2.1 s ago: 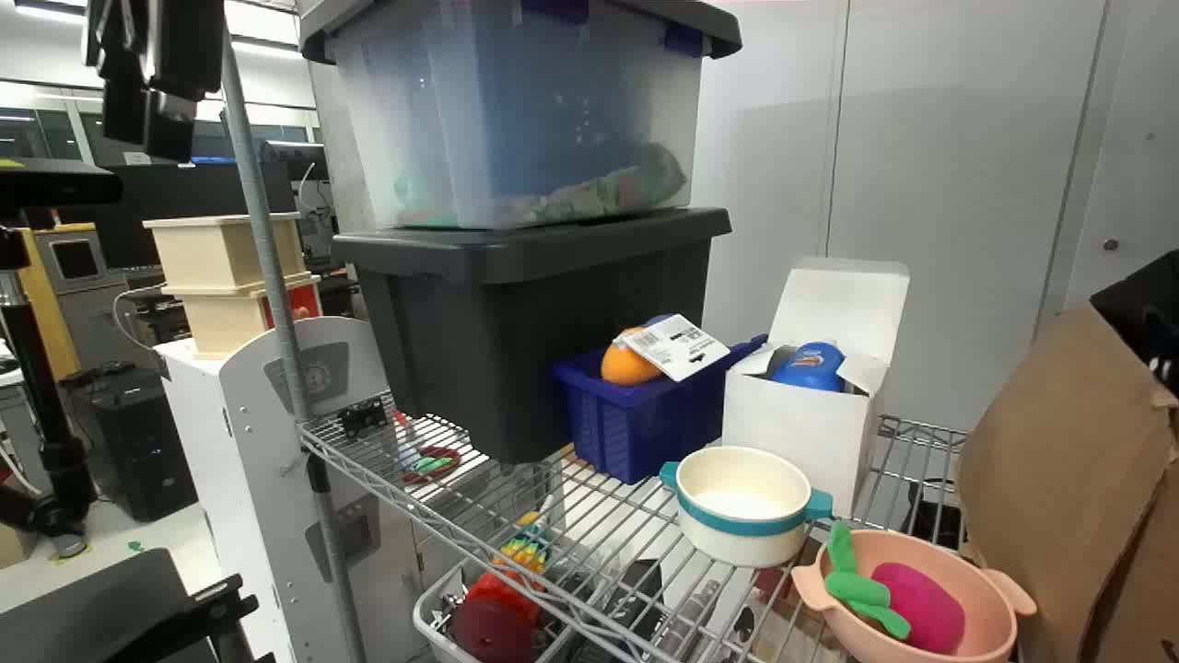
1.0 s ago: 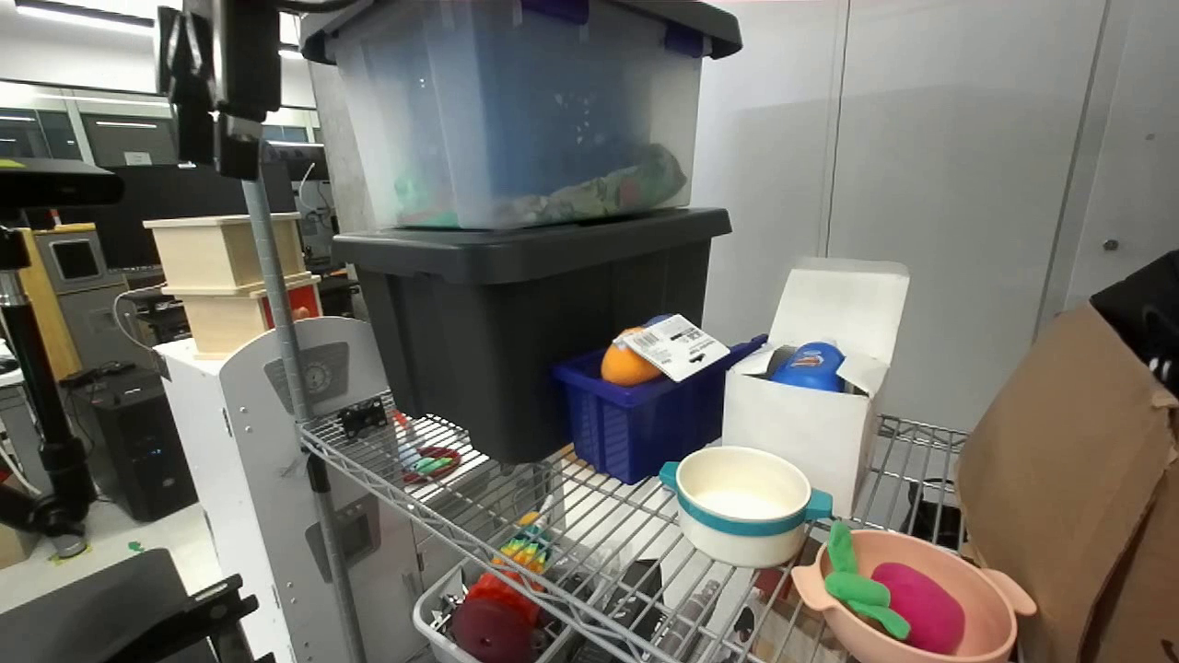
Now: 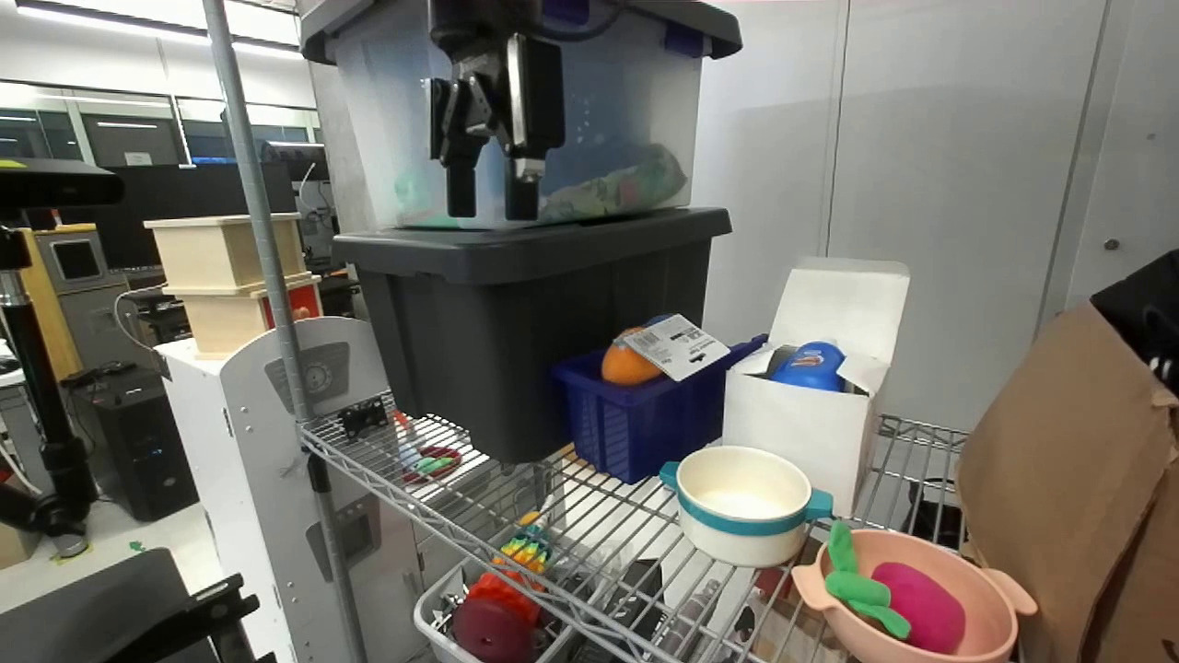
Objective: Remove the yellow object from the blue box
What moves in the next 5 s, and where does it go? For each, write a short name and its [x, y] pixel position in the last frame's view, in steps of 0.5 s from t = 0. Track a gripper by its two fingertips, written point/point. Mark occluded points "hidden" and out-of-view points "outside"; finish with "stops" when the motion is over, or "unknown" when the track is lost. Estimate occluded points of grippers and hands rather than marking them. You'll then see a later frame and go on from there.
mesh bag of colored balls with white tag: [654, 357] [654, 357] [654, 357] [654, 357] [654, 358] [654, 359] [657, 364] [659, 368] [666, 354] [675, 299] [685, 250]
gripper: [522, 219]/[466, 217] [612, 260]/[552, 251] [661, 310]/[602, 295] [670, 326]/[614, 310] [671, 333]/[616, 317] [686, 354]/[631, 337] [682, 366]/[638, 351] [671, 356]/[656, 351] [678, 337]/[673, 336] [695, 278]/[690, 277] [699, 227]/[694, 227]

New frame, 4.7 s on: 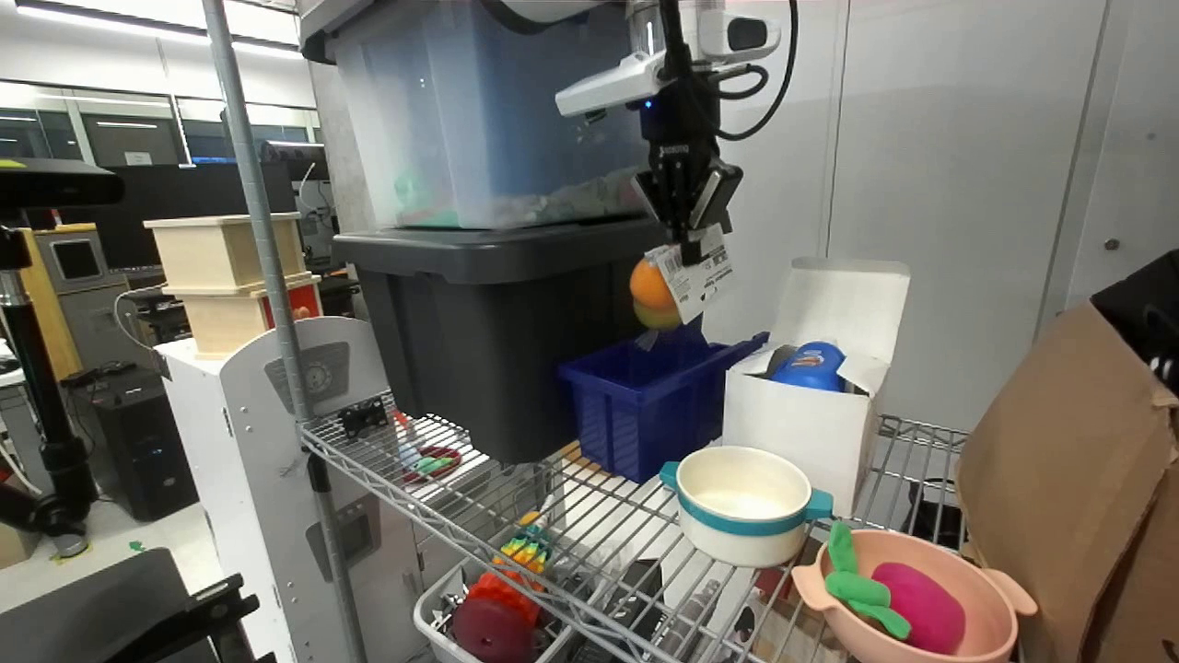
mesh bag of colored balls with white tag: [674, 280] [693, 239] [753, 260] [711, 307] [668, 354] [632, 398] [626, 428] [620, 459] [621, 491] [642, 529] [664, 568]
gripper: [692, 263]/[687, 262] [716, 211]/[710, 211] [779, 223]/[772, 224] [765, 269]/[757, 269] [726, 315]/[718, 315] [646, 371]/[639, 370] [623, 406]/[616, 404] [624, 452]/[618, 450] [645, 454]/[629, 448] [697, 429]/[639, 413] [706, 375]/[632, 361]

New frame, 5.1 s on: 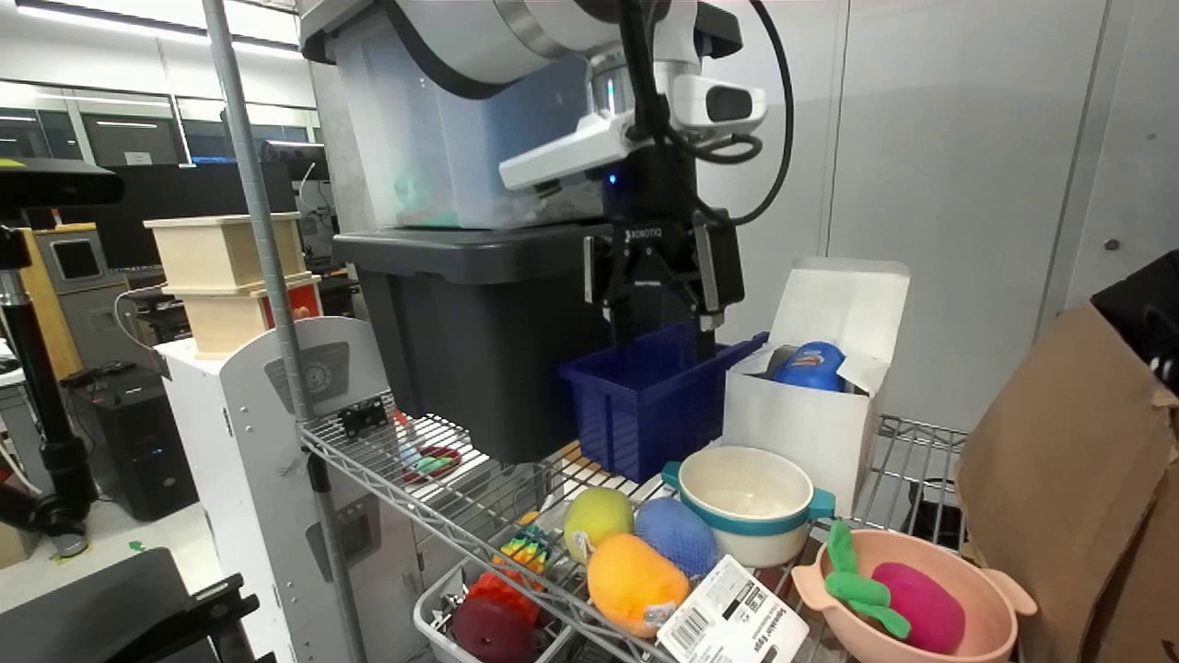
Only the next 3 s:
gripper: [703, 362]/[628, 350] [618, 303]/[543, 300] [462, 290]/[399, 289] [377, 234]/[324, 240] stops

